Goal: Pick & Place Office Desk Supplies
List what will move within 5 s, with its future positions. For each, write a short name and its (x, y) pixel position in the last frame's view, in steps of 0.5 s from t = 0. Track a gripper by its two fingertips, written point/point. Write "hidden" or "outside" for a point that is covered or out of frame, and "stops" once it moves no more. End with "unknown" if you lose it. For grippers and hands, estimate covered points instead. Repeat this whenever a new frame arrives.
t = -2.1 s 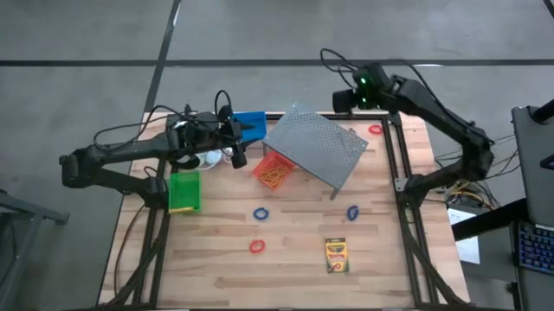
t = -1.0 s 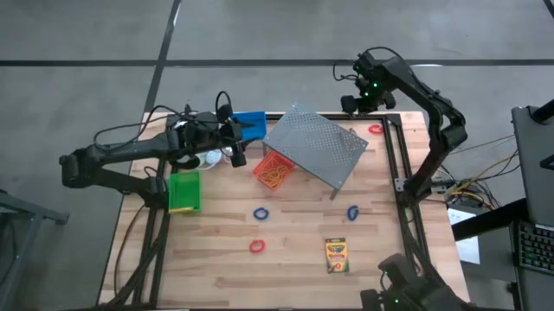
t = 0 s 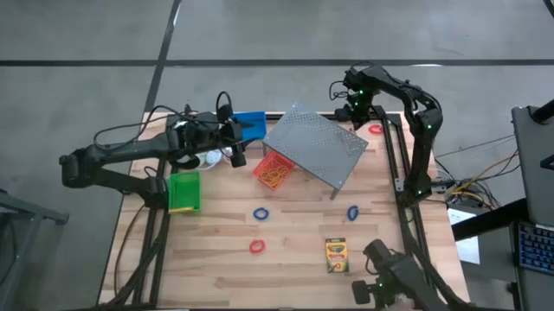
robot's right gripper: (354, 131)/(354, 131) (353, 135)/(353, 135) (349, 137)/(349, 137) (354, 139)/(354, 139) (369, 138)/(369, 138) (371, 138)/(371, 138) (364, 144)/(364, 144) (360, 146)/(360, 146) (357, 138)/(357, 138) (363, 145)/(363, 145) (362, 142)/(362, 142)

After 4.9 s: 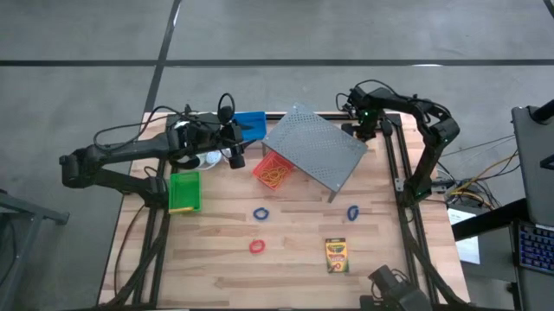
yellow crayon box: hidden hidden (362, 144) (370, 150) (376, 158) stops
robot's right gripper: (361, 143)/(361, 143) (357, 138)/(357, 138) (354, 144)/(354, 144) (364, 151)/(364, 151) (369, 165)/(369, 165) (370, 148)/(370, 148) (377, 125)/(377, 125) (384, 155)/(384, 155) (380, 155)/(380, 155) (380, 146)/(380, 146) (388, 151)/(388, 151)

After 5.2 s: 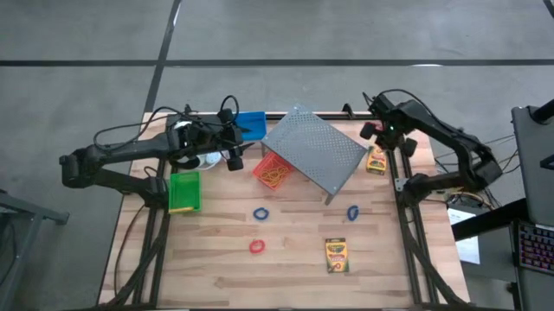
yellow crayon box: (377, 161) (377, 161) (379, 168) (375, 180) (374, 179) (374, 176) (374, 176) hidden (374, 176) stops
robot's right gripper: (381, 149)/(381, 149) (374, 157)/(374, 157) (377, 164)/(377, 164) (370, 181)/(371, 181) (372, 174)/(372, 174) (374, 145)/(374, 145) (375, 160)/(375, 160) (375, 173)/(375, 173) (377, 177)/(377, 177) stops

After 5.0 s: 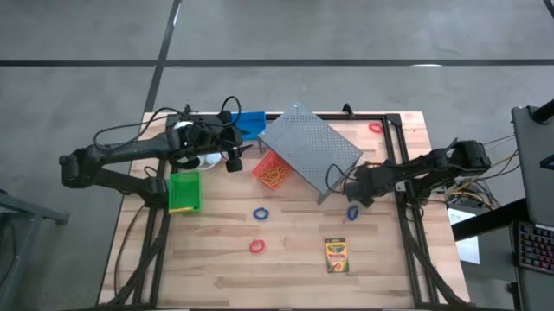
yellow crayon box: (374, 176) hidden hidden hidden hidden (366, 225) (363, 235) (355, 225) (348, 214) (324, 224) (306, 236)
blue ring: (352, 213) (352, 213) (352, 214) (351, 215) (350, 219) (353, 241) (354, 249) stops
robot's left gripper: (250, 133)/(252, 145) (250, 133)/(253, 144) (250, 134)/(252, 145) (250, 134)/(252, 145) (250, 134)/(252, 145) (250, 134)/(252, 145) (250, 134)/(253, 145) (262, 165)/(262, 177) (261, 195)/(261, 208) (267, 206)/(267, 219) (270, 213)/(272, 224)
robot's right gripper: (378, 180)/(378, 180) (371, 186)/(371, 186) (366, 209)/(366, 209) (361, 196)/(361, 196) (354, 202)/(354, 202) (369, 226)/(369, 226) (365, 233)/(365, 233) (359, 225)/(359, 225) (348, 215)/(348, 215) (327, 227)/(327, 227) (311, 239)/(311, 239)

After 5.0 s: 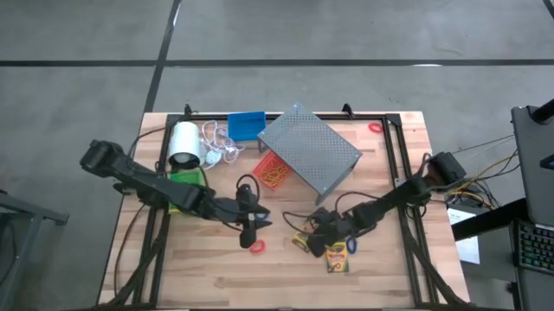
yellow crayon box: (306, 236) (300, 240) (301, 241) (301, 241) (301, 241) (301, 241) (301, 241) (301, 241) (301, 241) (300, 242) (292, 248)
robot's left gripper: (270, 213)/(272, 224) (271, 214)/(273, 225) (271, 214)/(272, 225) (271, 214)/(273, 225) (281, 221)/(283, 229) (282, 212)/(286, 218) (287, 218)/(291, 223) (290, 222)/(295, 228) (291, 225)/(296, 230) (293, 228)/(296, 233) (289, 229)/(293, 235)
robot's right gripper: (311, 239)/(311, 239) (303, 246)/(303, 246) (309, 246)/(309, 246) (325, 234)/(325, 234) (320, 234)/(320, 234) (317, 235)/(317, 235) (316, 235)/(316, 235) (315, 235)/(315, 235) (314, 236)/(314, 236) (314, 237)/(314, 237) (304, 243)/(304, 243)

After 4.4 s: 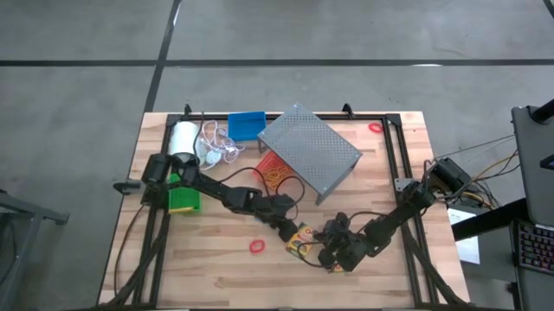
yellow crayon box: (301, 241) (294, 246) (289, 250) stops
robot's left gripper: (293, 227)/(297, 232) (290, 230)/(294, 235) (281, 230)/(285, 235) (283, 231)/(287, 237) (287, 235)/(290, 241) (286, 236)/(289, 242) (286, 236)/(289, 242) (286, 236)/(289, 242) (281, 232)/(285, 238) stops
robot's right gripper: (314, 237)/(314, 236) (306, 241)/(306, 241) (297, 243)/(297, 243) (300, 247)/(300, 247) (300, 247)/(300, 247) (302, 250)/(302, 250) (303, 252)/(304, 252) (306, 254)/(306, 254) (306, 253)/(306, 253) (303, 251)/(303, 251) (300, 245)/(300, 245)

